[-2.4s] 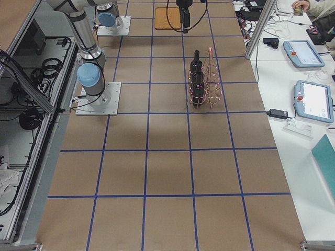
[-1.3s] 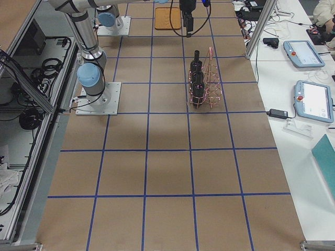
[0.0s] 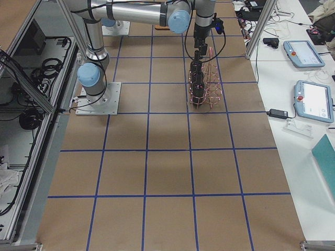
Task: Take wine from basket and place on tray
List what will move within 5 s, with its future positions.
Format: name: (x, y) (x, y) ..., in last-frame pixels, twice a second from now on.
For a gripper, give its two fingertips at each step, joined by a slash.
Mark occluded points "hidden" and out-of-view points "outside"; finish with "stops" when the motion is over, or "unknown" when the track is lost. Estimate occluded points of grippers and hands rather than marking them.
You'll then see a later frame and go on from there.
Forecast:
dark wine bottle: (197, 81) (197, 81) (197, 81) (197, 81) (197, 81) (197, 81) (193, 69) (185, 52) (179, 37) (180, 34) (181, 35)
robot's right gripper: (197, 47)/(200, 58) (196, 53)/(200, 62) (198, 58)/(201, 68) (199, 61)/(201, 71) (198, 65)/(200, 71) (199, 66)/(200, 70) (198, 53)/(199, 57) (186, 30)/(187, 34) (176, 13)/(176, 17) (178, 12)/(178, 15) (181, 18)/(181, 21)

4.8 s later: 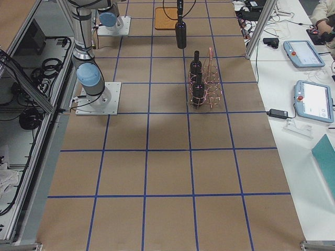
dark wine bottle: (181, 33) (181, 37) (180, 39) (180, 40) (180, 40) (180, 40) (180, 40) (180, 40) (180, 40) (180, 40) (178, 37)
robot's left gripper: outside outside outside outside outside outside (183, 1)/(188, 8) (184, 13)/(187, 20) (182, 19)/(185, 26) (181, 22)/(182, 28) (179, 22)/(180, 25)
robot's right gripper: (180, 16)/(180, 19) (181, 21)/(181, 24) (179, 24)/(179, 27) (179, 23)/(179, 27) (183, 13)/(184, 21) (187, 16)/(190, 25) (185, 23)/(190, 33) (184, 25)/(189, 34) stops

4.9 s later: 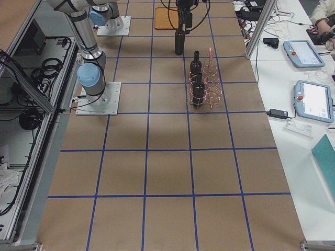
dark wine bottle: (180, 40) (173, 25) (166, 11) (163, 9) (160, 6) (158, 3) (160, 5) (163, 6) (166, 8) stops
robot's left gripper: (180, 23)/(181, 26) (174, 14)/(175, 17) outside outside outside outside outside outside outside outside outside

